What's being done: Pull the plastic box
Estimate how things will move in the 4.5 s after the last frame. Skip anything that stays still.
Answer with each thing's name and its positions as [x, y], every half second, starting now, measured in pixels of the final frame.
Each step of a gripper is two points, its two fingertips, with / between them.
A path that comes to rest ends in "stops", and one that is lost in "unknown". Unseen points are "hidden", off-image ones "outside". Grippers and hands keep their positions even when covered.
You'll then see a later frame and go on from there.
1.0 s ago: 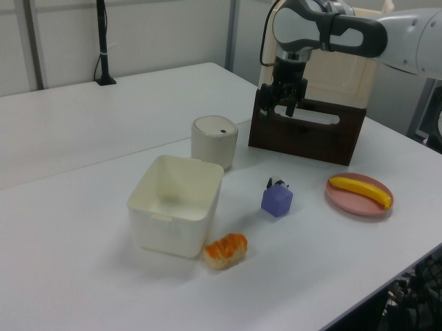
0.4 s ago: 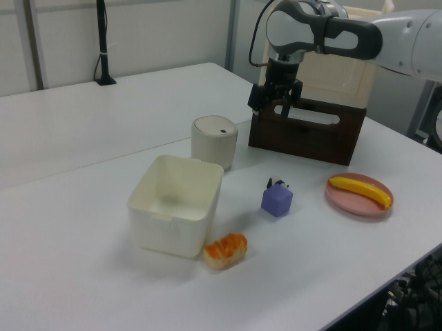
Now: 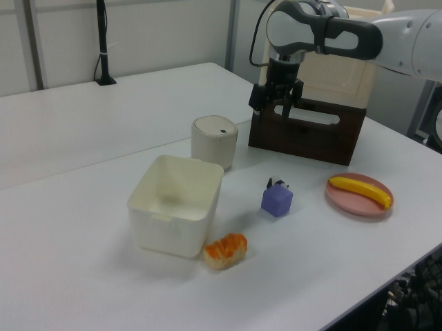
white plastic box: [176, 205] [176, 205] [176, 205] [162, 205] [155, 205] [155, 205] [155, 205] [163, 205] [198, 202] [200, 201]
orange-topped bread roll: [225, 251] [225, 251] [225, 251] [225, 251] [225, 251] [225, 251] [225, 251] [226, 251] [235, 252] [235, 252]
small yellow block: hidden hidden hidden hidden hidden hidden hidden [180, 220] [207, 213] [209, 212]
gripper: [284, 117]/[259, 122] [266, 126]/[242, 133] [240, 154]/[213, 162] [216, 184]/[189, 195] [204, 178]/[188, 195] [198, 169]/[188, 188] [183, 184]/[177, 207] [192, 192]/[196, 214] [218, 176]/[224, 195] [210, 175]/[201, 194]

